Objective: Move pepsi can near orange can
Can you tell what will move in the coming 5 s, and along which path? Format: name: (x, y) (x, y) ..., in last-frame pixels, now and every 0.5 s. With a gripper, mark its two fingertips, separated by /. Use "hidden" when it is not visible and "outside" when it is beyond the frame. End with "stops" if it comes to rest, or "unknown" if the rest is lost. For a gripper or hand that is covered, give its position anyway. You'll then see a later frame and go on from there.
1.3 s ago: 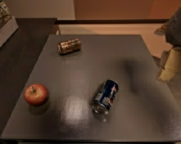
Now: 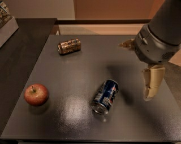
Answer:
blue Pepsi can: (105, 97) (105, 97) (105, 97) (105, 97) (103, 93) (99, 85) (90, 77) (82, 69) (81, 60) (84, 53) (87, 50)
robot gripper: (119, 46)/(147, 100) (98, 62)/(135, 112) (84, 76)/(126, 118) (83, 82)/(119, 115) (88, 90)/(108, 107) (85, 83)/(103, 99) (77, 75)/(95, 90) (70, 66)/(86, 80) (71, 57)/(84, 70) (76, 50)/(87, 60) (78, 47)/(88, 58)

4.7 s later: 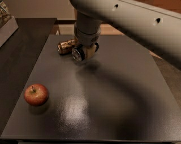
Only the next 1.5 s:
blue Pepsi can: (85, 51) (88, 50) (90, 51) (92, 53)
robot gripper: (77, 48)/(88, 58) (79, 47)/(89, 58) (82, 48)/(92, 58) (80, 42)/(99, 65)

